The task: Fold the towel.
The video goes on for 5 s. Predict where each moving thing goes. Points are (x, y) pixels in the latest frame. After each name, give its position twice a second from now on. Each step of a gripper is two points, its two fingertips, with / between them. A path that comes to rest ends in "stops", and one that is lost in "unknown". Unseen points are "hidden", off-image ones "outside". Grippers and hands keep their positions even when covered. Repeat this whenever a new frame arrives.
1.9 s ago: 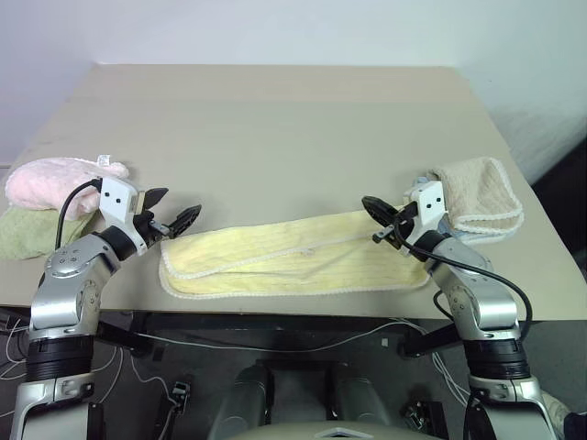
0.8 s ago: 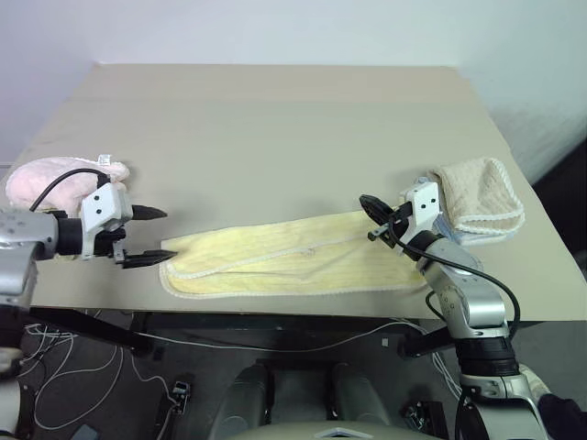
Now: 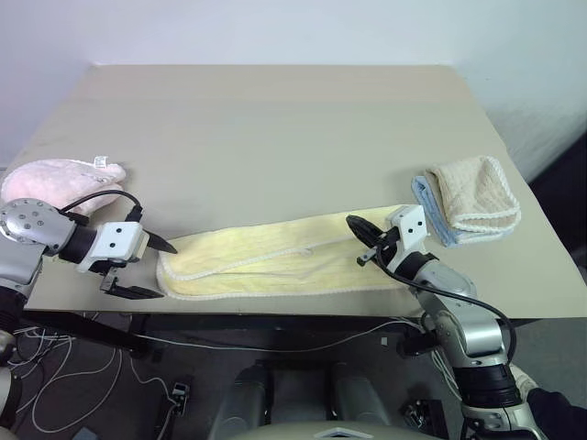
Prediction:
left gripper: (177, 252)/(164, 296) (172, 260)/(164, 283) (174, 261)/(167, 282) (177, 262)/(170, 281) (182, 263)/(173, 282) (181, 262)/(178, 270) (176, 229)/(176, 234) (182, 214)/(182, 219) (189, 216)/(189, 220) stops
right gripper: (346, 218)/(349, 215) (332, 226)/(335, 224) (333, 226)/(336, 223) (335, 225)/(338, 223) (335, 225)/(338, 222) (336, 224)/(338, 221) (373, 223)/(375, 220) (410, 235)/(413, 212) (405, 231)/(407, 203) (406, 223)/(404, 212) (406, 221)/(405, 215)

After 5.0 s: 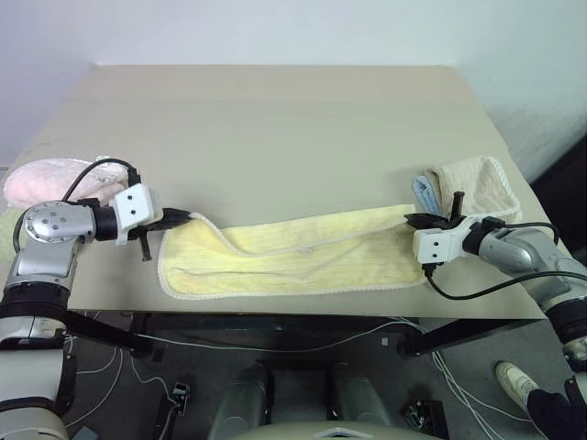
yellow towel: (293, 255) (293, 138) (285, 173) (289, 224) (284, 216) (287, 211) (286, 212) (288, 211) (289, 210) (282, 211) (280, 212)
left gripper: (192, 214)/(192, 218) (140, 84)/(141, 89) (143, 159)/(144, 162) (140, 230)/(141, 235) (143, 189)/(144, 192) (172, 180)/(174, 183) (169, 183)/(175, 189) (146, 151)/(171, 174) (160, 139)/(190, 168) (240, 178)/(256, 214) (270, 208)/(279, 246)
right gripper: (406, 221)/(405, 215) (447, 94)/(447, 90) (427, 196)/(428, 192) (429, 267)/(429, 261) (416, 229)/(418, 223) (402, 202)/(404, 197) (399, 202)/(404, 193) (407, 193)/(425, 160) (375, 226)/(398, 217) (379, 252)/(377, 228) (381, 245)/(375, 211)

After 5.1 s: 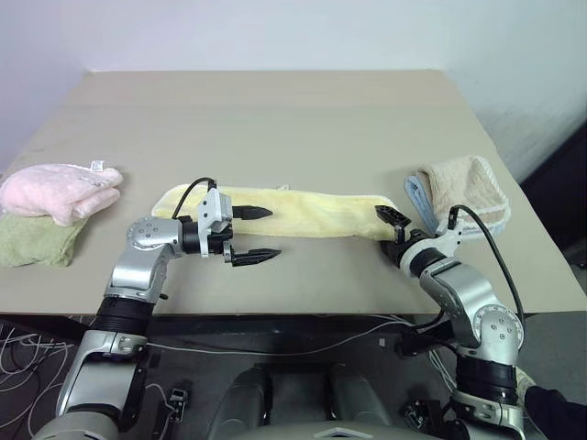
yellow towel: (280, 213) (285, 212) (305, 211) (274, 210) (271, 210) (271, 210) (272, 210) (273, 211) (276, 211) stops
left gripper: (272, 214)/(281, 251) (275, 217)/(283, 257) (278, 219)/(288, 258) (279, 221)/(292, 258) (273, 218)/(289, 253) (239, 197)/(263, 222) (207, 200)/(224, 216) (190, 220)/(189, 236) (197, 208)/(193, 221) (205, 196)/(203, 204) (202, 196)/(203, 202)
right gripper: (381, 242)/(375, 207) (393, 231)/(391, 222) (411, 203)/(411, 197) (316, 214)/(318, 209) (292, 216)/(297, 209) (299, 199)/(315, 184) (305, 189)/(314, 180) (301, 177)/(304, 171) (299, 178)/(301, 173) (296, 197)/(299, 194) (302, 203)/(304, 200)

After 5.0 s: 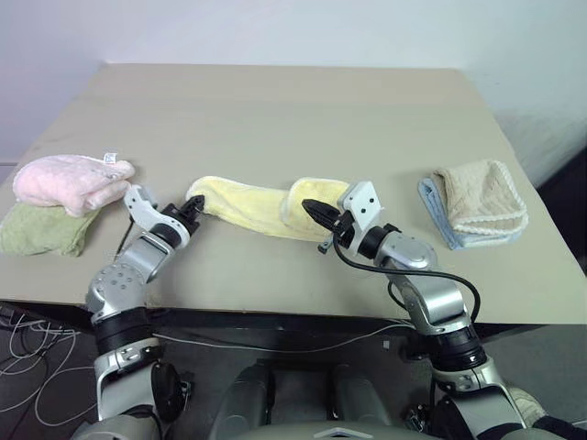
yellow towel: (279, 209) (258, 201) (293, 201) (300, 203) (301, 203) (301, 203) (299, 211) (300, 209) (299, 208) (295, 207) (287, 205)
left gripper: (202, 196)/(203, 202) (181, 164)/(182, 170) (325, 184)/(325, 188) (333, 208)/(335, 212) (312, 192)/(321, 203) (282, 169)/(288, 175) (290, 211)/(291, 214) (259, 171)/(260, 175) (235, 180)/(236, 183) (237, 185)/(239, 188) (239, 186)/(241, 190)
right gripper: (302, 203)/(304, 200) (315, 208)/(317, 204) (363, 198)/(366, 194) (375, 195)/(377, 191) (360, 185)/(362, 181) (334, 168)/(336, 165) (307, 213)/(309, 210) (320, 197)/(323, 192) (335, 209)/(344, 203) (325, 216)/(322, 207) (302, 214)/(294, 202)

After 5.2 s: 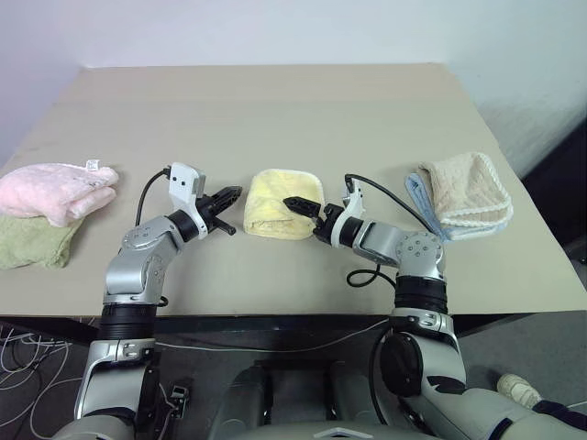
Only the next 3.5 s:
yellow towel: (284, 204) (287, 204) (440, 118) (480, 143) (482, 178) (478, 178) (475, 178) (478, 183)
left gripper: (240, 187)/(242, 191) (241, 188)/(243, 191) (250, 191)/(251, 194) (262, 193)/(263, 195) (268, 193)/(268, 196) (262, 193)/(263, 196) (256, 193)/(257, 196) (232, 201)/(234, 204)
right gripper: (293, 214)/(283, 200) (299, 218)/(294, 209) (444, 131)/(444, 122) (478, 165)/(478, 155) (473, 204)/(477, 191) (458, 181)/(484, 179) (443, 159)/(490, 168) (365, 185)/(407, 172)

